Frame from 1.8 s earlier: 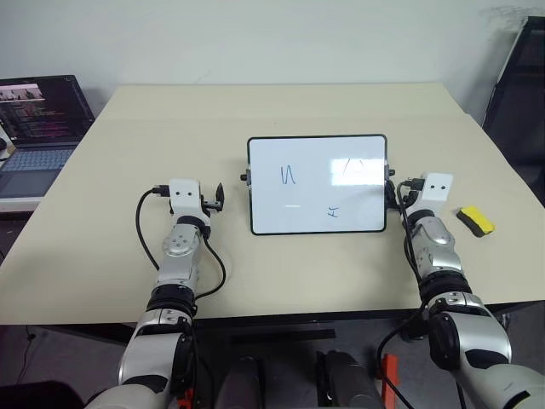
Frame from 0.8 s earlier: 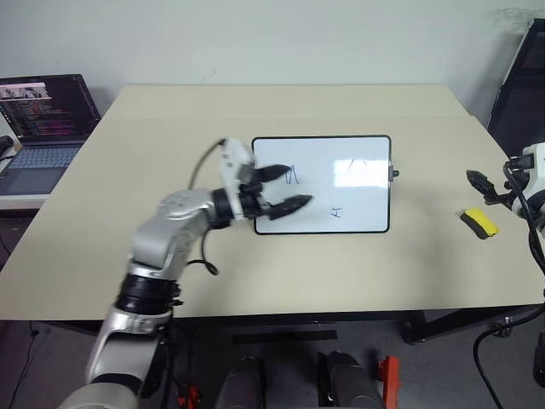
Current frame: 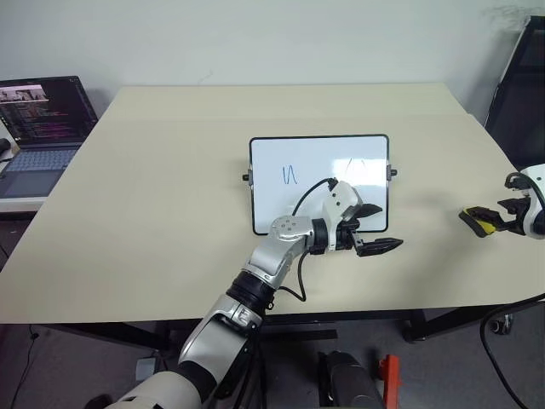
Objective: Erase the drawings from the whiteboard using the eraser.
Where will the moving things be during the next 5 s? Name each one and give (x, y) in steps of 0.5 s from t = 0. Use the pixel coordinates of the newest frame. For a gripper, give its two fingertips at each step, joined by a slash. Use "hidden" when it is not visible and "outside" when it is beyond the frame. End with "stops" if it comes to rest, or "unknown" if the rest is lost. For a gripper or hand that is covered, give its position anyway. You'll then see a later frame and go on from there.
yellow and black eraser: (478, 222) (478, 222) (478, 222) (475, 221) (473, 216) (467, 186) (440, 156) (350, 155) (293, 154) (285, 156) (281, 163)
left gripper: (403, 241)/(382, 209) (398, 245)/(376, 213) (394, 247)/(373, 216) (391, 250)/(370, 218) (382, 248)/(362, 216) (326, 226)/(306, 193) (261, 212)/(239, 178) (239, 212)/(216, 178) (238, 214)/(215, 179) (241, 212)/(217, 177) (244, 209)/(220, 175)
right gripper: (467, 210)/(497, 202) (468, 216)/(498, 209) (464, 223)/(494, 216) (468, 225)/(486, 219) (471, 221)/(482, 215) (466, 194)/(477, 186) (437, 166)/(450, 155) (350, 166)/(360, 150) (296, 165)/(305, 148) (288, 166)/(297, 150) (283, 171)/(290, 156)

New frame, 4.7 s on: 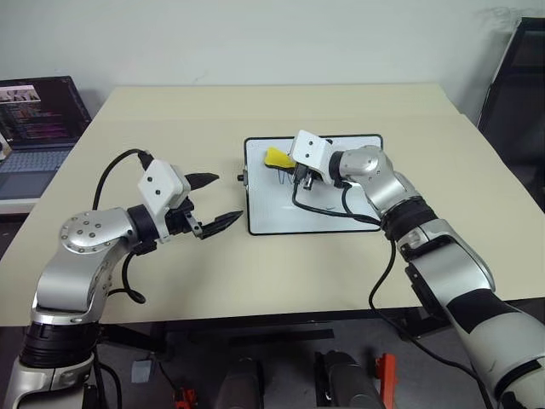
yellow and black eraser: (283, 160) (282, 166) (286, 173) (292, 157) (293, 163) (309, 181) (432, 164) (433, 171) (428, 165) (420, 148) (409, 145)
right gripper: (285, 170)/(294, 153) (284, 174)/(290, 158) (287, 181)/(291, 165) (292, 167)/(297, 150) (293, 172)/(299, 155) (310, 190)/(315, 172) (430, 174)/(439, 156) (432, 181)/(441, 165) (427, 175)/(436, 158) (420, 158)/(429, 140) (410, 156)/(418, 138)

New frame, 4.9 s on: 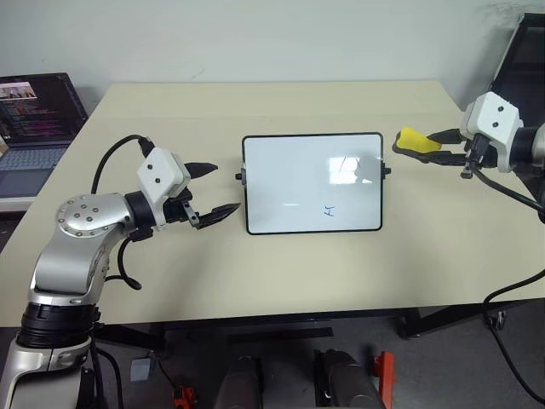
yellow and black eraser: (417, 144) (376, 151) (358, 155) (360, 155) (363, 155) (367, 154) (361, 198) (395, 164) (423, 170) (415, 167) (406, 166)
left gripper: (240, 204)/(217, 167) (240, 209)/(218, 173) (242, 210)/(221, 174) (242, 208)/(221, 173) (242, 207)/(221, 171) (243, 206)/(221, 170) (242, 206)/(221, 171) (236, 204)/(213, 168) (226, 211)/(204, 175) stops
right gripper: (418, 155)/(427, 136) (376, 161)/(385, 145) (360, 164)/(370, 149) (362, 164)/(372, 149) (364, 164)/(374, 149) (367, 164)/(376, 148) (363, 206)/(370, 191) (396, 176)/(404, 158) (423, 181)/(431, 163) (415, 177)/(423, 159) (406, 177)/(415, 159)

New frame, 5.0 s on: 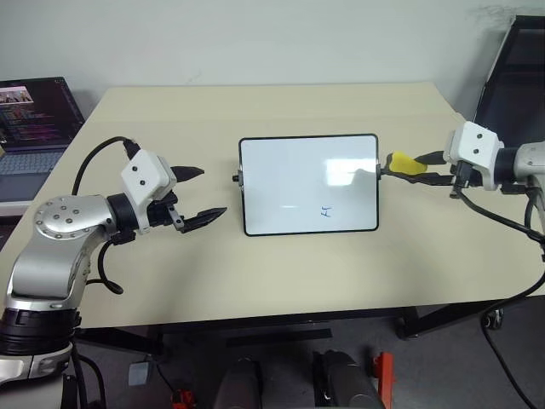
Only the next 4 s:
yellow and black eraser: (406, 166) (341, 176) (336, 212) (337, 215) (433, 183) (462, 215) (464, 222) hidden (473, 228)
left gripper: (227, 208)/(204, 171) (230, 208)/(208, 172) (231, 209)/(209, 173) (234, 205)/(211, 169) (299, 209)/(281, 170) (310, 192)/(289, 158) (269, 142)/(235, 119) (191, 138)/(145, 136) (204, 186)/(156, 190)
right gripper: (406, 177)/(415, 159) (342, 187)/(348, 170) (338, 221)/(340, 204) (339, 223)/(342, 207) (432, 194)/(445, 179) (450, 200)/(469, 187) (435, 164)/(465, 153) (405, 168)/(442, 163) (390, 183)/(430, 179)

